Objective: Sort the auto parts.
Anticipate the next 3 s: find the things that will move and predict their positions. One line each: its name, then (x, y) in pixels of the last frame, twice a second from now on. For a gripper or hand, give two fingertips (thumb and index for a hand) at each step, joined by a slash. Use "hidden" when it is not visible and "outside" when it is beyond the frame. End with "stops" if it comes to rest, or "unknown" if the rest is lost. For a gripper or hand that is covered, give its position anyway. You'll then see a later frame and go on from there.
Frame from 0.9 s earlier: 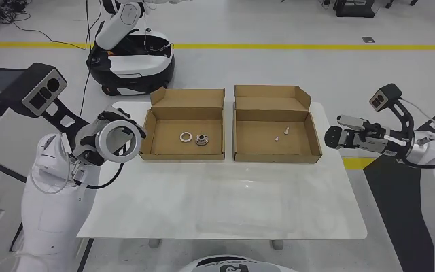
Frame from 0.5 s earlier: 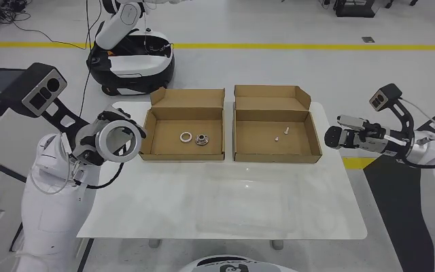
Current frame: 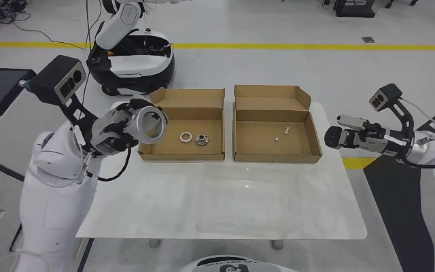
white ring: (150, 125) (157, 128) (163, 131) (169, 135) stops
robot's left gripper: (160, 111)/(160, 112) (195, 119)/(195, 119) (183, 114)/(183, 114) (168, 132)/(168, 132) (167, 134)/(167, 135) (162, 121)/(171, 140) (173, 100)/(187, 130)

